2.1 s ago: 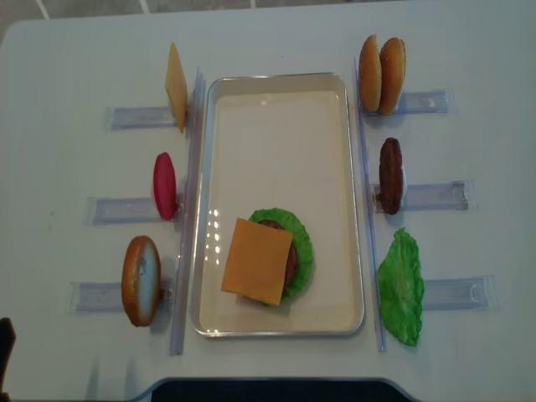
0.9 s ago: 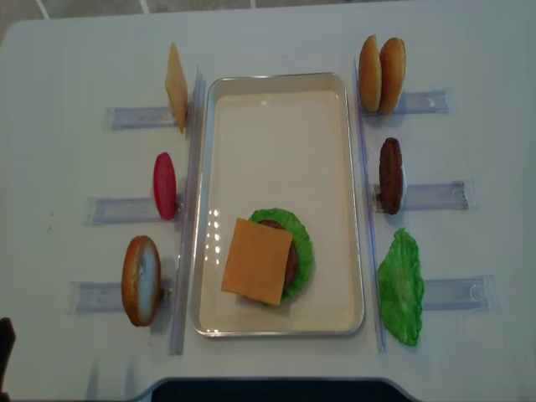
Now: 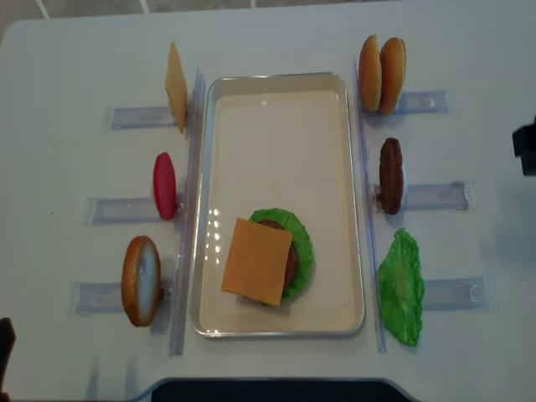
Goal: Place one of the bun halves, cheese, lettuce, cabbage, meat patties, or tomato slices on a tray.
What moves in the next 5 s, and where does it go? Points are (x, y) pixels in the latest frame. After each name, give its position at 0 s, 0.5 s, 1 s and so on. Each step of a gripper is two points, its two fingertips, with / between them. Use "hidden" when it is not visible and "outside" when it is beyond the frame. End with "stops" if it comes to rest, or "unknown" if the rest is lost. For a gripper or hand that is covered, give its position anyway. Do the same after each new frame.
right gripper: (516, 156)/(525, 175) (481, 56)/(505, 77) (444, 30)/(487, 37) (389, 26)/(432, 34) (346, 36)/(388, 42) (342, 51)/(382, 55) (342, 61)/(381, 61) (347, 61)/(386, 59) (349, 66)/(388, 64) (347, 76)/(385, 73) (354, 81)/(383, 77)

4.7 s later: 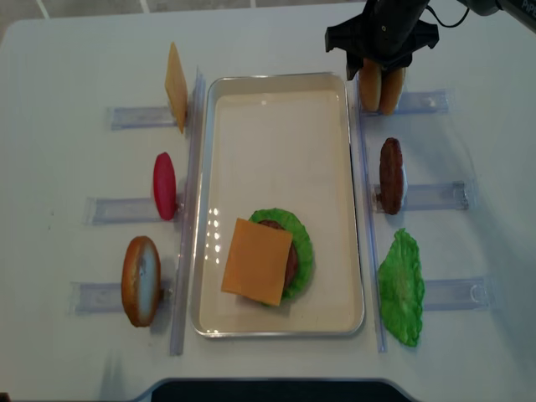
sesame top bun half: (370, 74) (369, 74) (361, 67) (337, 72) (305, 123) (276, 182) (256, 235) (244, 249) (245, 256) stops
right gripper: (349, 80)/(385, 77) (358, 81)/(380, 78) (352, 70)/(375, 68) (330, 73)/(355, 73) (302, 121)/(322, 125) (276, 177)/(293, 184) (255, 228)/(272, 232) (243, 244)/(261, 248) (244, 252)/(261, 255) (243, 252)/(266, 259) (242, 249)/(270, 257)

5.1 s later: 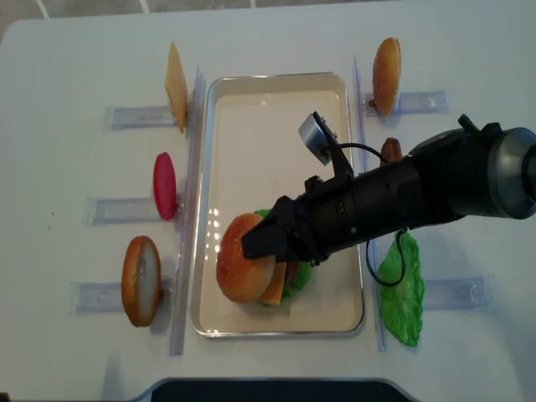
right gripper: (242, 247)/(271, 255) (271, 230)/(292, 234) (296, 197)/(313, 203) (443, 156)/(451, 169) outside outside outside outside outside outside outside

